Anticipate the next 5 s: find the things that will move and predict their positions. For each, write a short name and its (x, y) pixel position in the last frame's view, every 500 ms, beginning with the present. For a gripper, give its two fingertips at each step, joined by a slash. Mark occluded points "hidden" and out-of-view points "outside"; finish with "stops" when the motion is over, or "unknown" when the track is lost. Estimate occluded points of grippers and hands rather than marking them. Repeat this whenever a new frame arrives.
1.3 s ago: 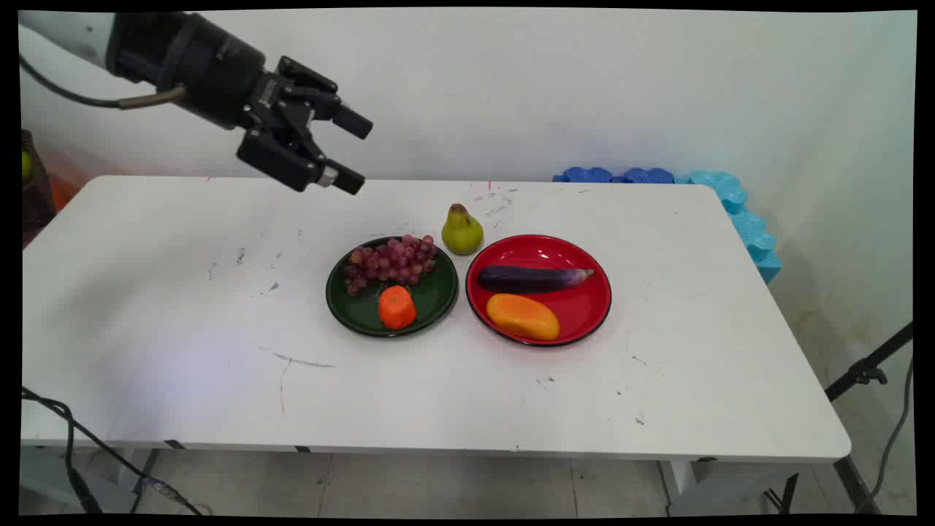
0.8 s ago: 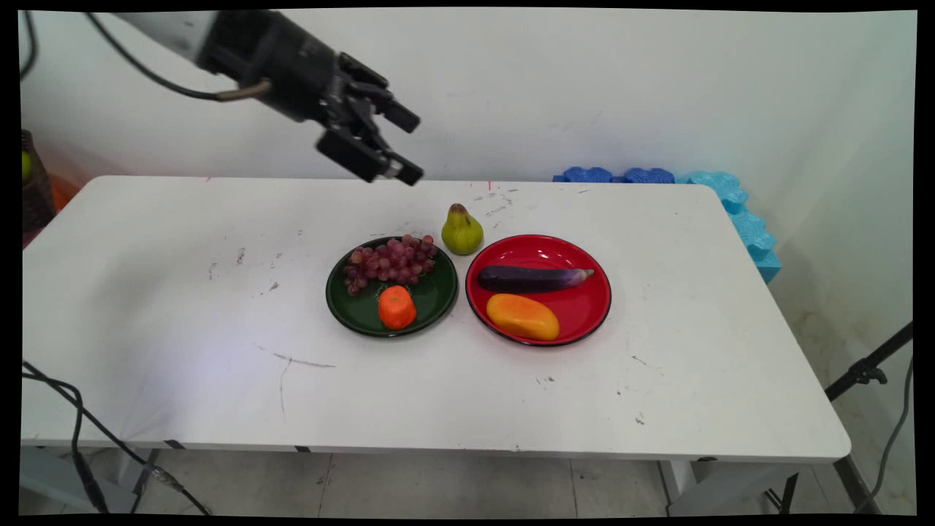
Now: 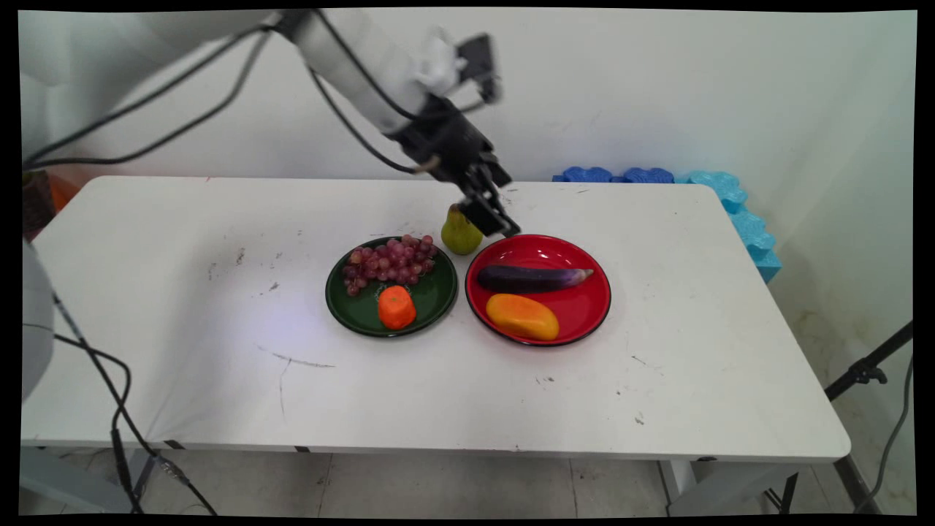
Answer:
purple eggplant: (532, 279) (532, 279) (532, 279) (532, 279) (532, 279) (531, 270) (531, 260) (521, 255) (495, 257) (473, 285) (457, 343)
black two-finger gripper: (514, 231)/(507, 181) (538, 257)/(534, 210) (551, 269)/(545, 226) (557, 275)/(552, 240) (562, 282)/(558, 253) (563, 272)/(561, 247) (564, 261)/(565, 242) (555, 255)/(559, 238) (530, 256)/(534, 239) (507, 286)/(514, 267) (489, 348)/(497, 327)

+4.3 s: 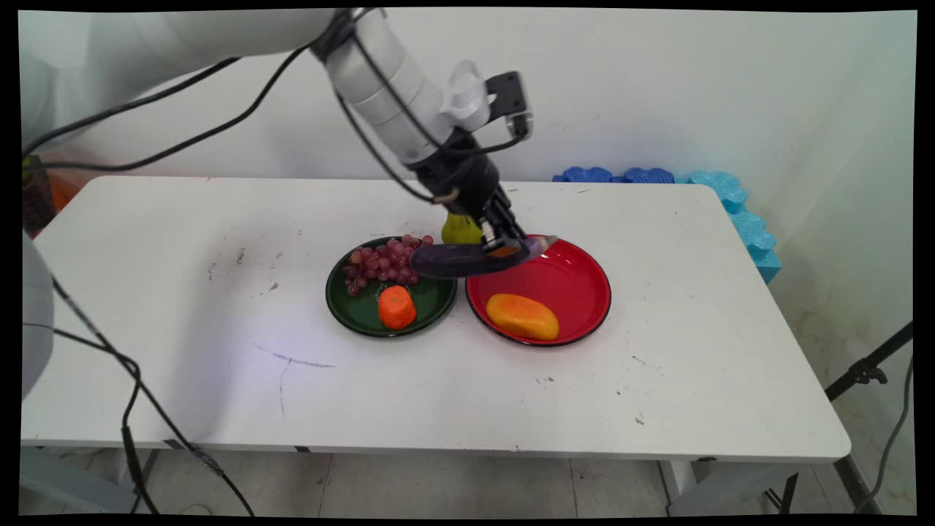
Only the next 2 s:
purple eggplant: (481, 259) (464, 316) (454, 361) (453, 382) (453, 390)
black two-finger gripper: (516, 257)/(522, 240) (497, 319)/(505, 299) (485, 368)/(494, 346) (480, 391)/(491, 363) (476, 402)/(489, 367)

